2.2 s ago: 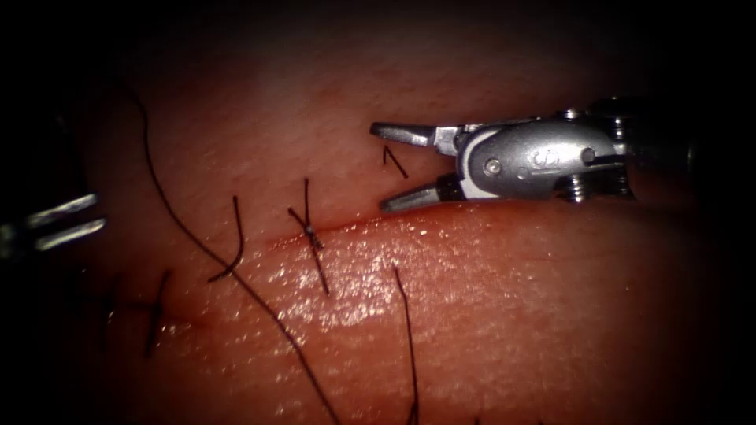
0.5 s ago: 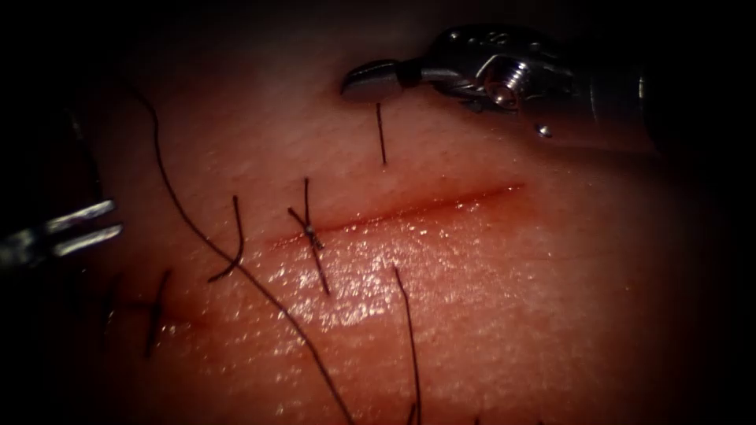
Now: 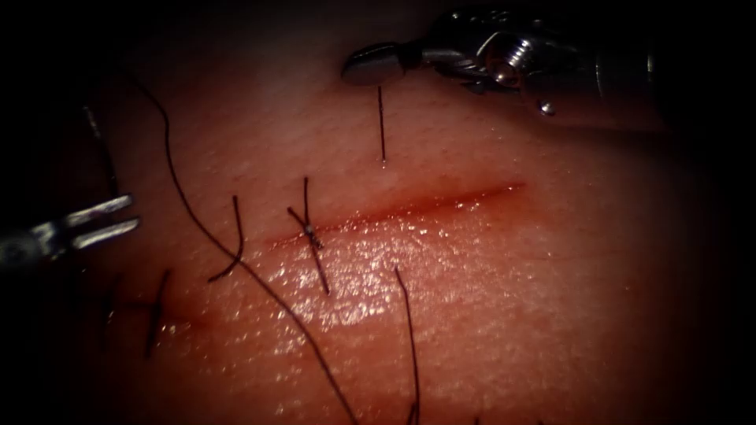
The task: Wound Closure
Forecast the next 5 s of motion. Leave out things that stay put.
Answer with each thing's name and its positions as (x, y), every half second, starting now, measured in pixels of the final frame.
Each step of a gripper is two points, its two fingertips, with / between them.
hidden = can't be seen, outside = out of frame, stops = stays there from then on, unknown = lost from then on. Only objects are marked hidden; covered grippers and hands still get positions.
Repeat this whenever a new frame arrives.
black suture thread: (289, 286) (276, 281) (273, 281) (269, 279) (269, 279) (269, 279) (269, 279) (269, 279) (269, 279) (274, 276) (276, 275)
curved suture needle: (111, 169) (116, 189) (127, 209) (134, 241) stops
left gripper: (130, 201)/(138, 223) (128, 150)/(149, 203) (65, 181)/(136, 258) (53, 296)/(116, 330) (255, 257)/(278, 342) (394, 308)/(398, 383) (408, 338)/(394, 404) (424, 348)/(399, 423) (437, 387)/(436, 400) (424, 332)/(423, 347) (429, 316)/(428, 331)
right gripper: (346, 64)/(343, 76) (398, 0)/(396, 24) (495, 22)/(483, 94) (493, 133)/(509, 221) (498, 214)/(512, 305) (497, 210)/(511, 302) (496, 209)/(509, 301) (493, 207)/(504, 296) (482, 218)/(491, 307) (412, 223)/(416, 307) (382, 252)/(381, 286)

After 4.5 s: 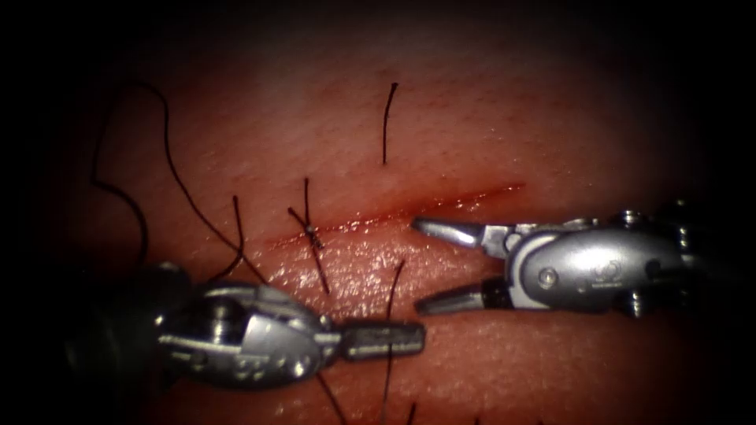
black suture thread: (274, 276) (276, 275) (278, 272) (284, 269) (292, 264) (291, 260) (286, 259) (270, 253) (229, 241) (222, 224) (222, 223)
left gripper: (424, 332)/(423, 347) (429, 316)/(428, 331) (423, 271)/(407, 371) (426, 277)/(401, 404) (442, 329)/(418, 410) (428, 351)/(396, 422) (407, 372)/(379, 423) (352, 377)/(350, 391) (233, 290)/(235, 308) (181, 273)/(184, 290) (178, 268)/(182, 287)
right gripper: (412, 223)/(416, 307) (382, 252)/(381, 286) (382, 237)/(379, 250) (405, 193)/(403, 206) (431, 150)/(428, 163) (431, 134)/(428, 146) (429, 132)/(427, 144) (426, 160)/(423, 177) (421, 223)/(418, 253) (482, 189)/(471, 294) (450, 141)/(450, 155)

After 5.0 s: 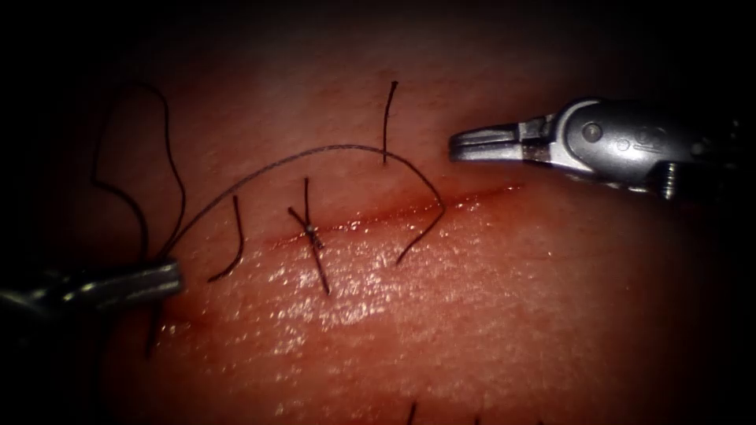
black suture thread: (222, 223) (242, 222) (263, 234) (272, 251) (268, 249) (262, 244) (268, 249) (274, 254) (273, 262) (277, 260) (282, 248)
left gripper: (178, 268)/(182, 287) (235, 233)/(238, 251) (310, 230)/(312, 247) (356, 279)/(357, 294) (346, 230)/(347, 248) (353, 175)/(353, 190) (354, 200)/(353, 214) (354, 224)/(353, 237) (370, 253)/(369, 267) (403, 250)/(403, 264) (409, 213)/(409, 227)
right gripper: (450, 141)/(450, 155) (361, 153)/(361, 166) (302, 163)/(302, 189) (292, 137)/(294, 221) (318, 192)/(321, 260) (325, 263)/(340, 301) (330, 225)/(345, 279) (335, 188)/(350, 257) (360, 180)/(355, 225) (386, 155)/(364, 199) (390, 123)/(365, 164)

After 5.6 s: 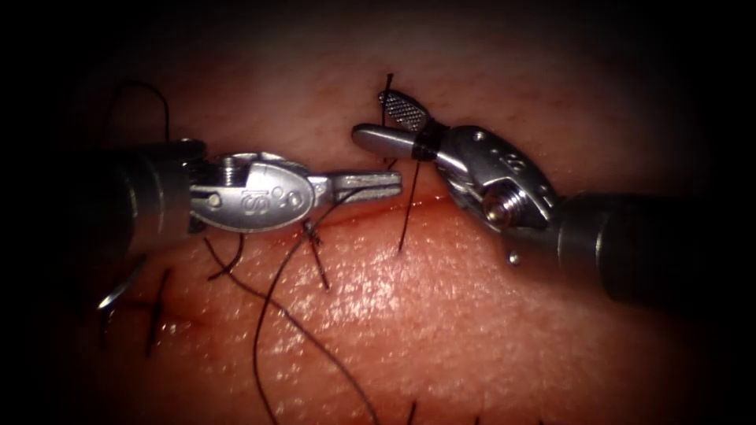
black suture thread: (286, 236) (278, 236) (272, 246) (271, 230) (269, 203) (279, 171) (286, 162) (283, 163) (277, 171) (263, 207) (266, 224)
left gripper: (400, 177)/(400, 191) (391, 196)/(391, 209) (365, 189)/(365, 202) (360, 105)/(360, 115) (357, 0)/(357, 5) outside outside outside outside (352, 47)/(352, 60) (370, 155)/(368, 170)
right gripper: (380, 94)/(352, 133) (371, 77)/(366, 85) (378, 137)/(372, 146) (385, 186)/(377, 196) (395, 217)/(386, 227) (396, 282)/(385, 292) (404, 302)/(393, 313) (396, 312)/(384, 323) (389, 324)/(380, 337) (378, 339)/(370, 356) (366, 266)/(361, 281)

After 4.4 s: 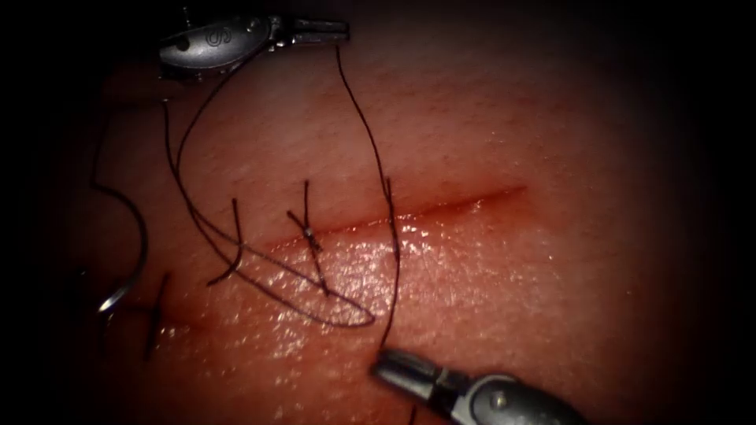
black suture thread: (262, 203) (265, 221) (269, 238) (273, 247) (277, 254) (279, 262) (282, 265) (286, 268) stops
left gripper: (348, 26)/(348, 38) (367, 133)/(365, 148) (385, 241)/(382, 258) (384, 256)/(381, 272) (379, 248)/(376, 262) (373, 229)/(370, 244) (377, 238)/(374, 251) (382, 248)/(379, 261) (388, 256)/(385, 269) (394, 256)/(391, 270) (387, 261)/(385, 274)
right gripper: (380, 353)/(372, 371) (369, 281)/(363, 296) (357, 208)/(354, 222) (346, 191)/(346, 204) (335, 188)/(338, 201) (354, 243)/(362, 255) (370, 291)/(397, 316) (375, 317)/(424, 362) (385, 331)/(445, 377) (399, 327)/(459, 367) (410, 329)/(421, 337)

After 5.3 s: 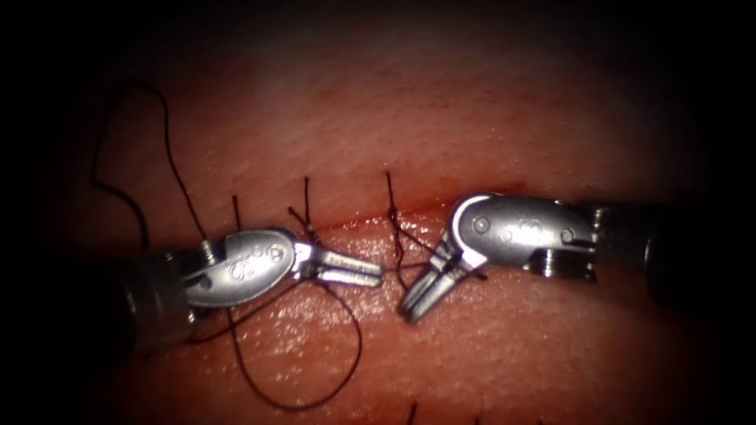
black suture thread: (282, 272) (271, 290) (264, 306) (268, 310) (270, 311) (264, 303) (256, 288) (254, 271) (253, 255) (255, 249) (256, 246)
left gripper: (383, 269)/(380, 282) (397, 356)/(393, 362) (408, 423)/(404, 423) outside outside (445, 423)/(439, 423) (430, 370)/(425, 382) (411, 280)/(407, 299) (396, 190)/(394, 208) (378, 181)/(376, 197) (362, 189)/(360, 204)
right gripper: (400, 312)/(411, 321) (387, 253)/(397, 263) (373, 199)/(380, 209) (361, 166)/(367, 178) (356, 143)/(361, 155) (351, 102)/(363, 148) (370, 88)/(387, 163) (346, 148)/(357, 205) (285, 234)/(286, 256) (291, 228)/(288, 241) (317, 200)/(313, 212)

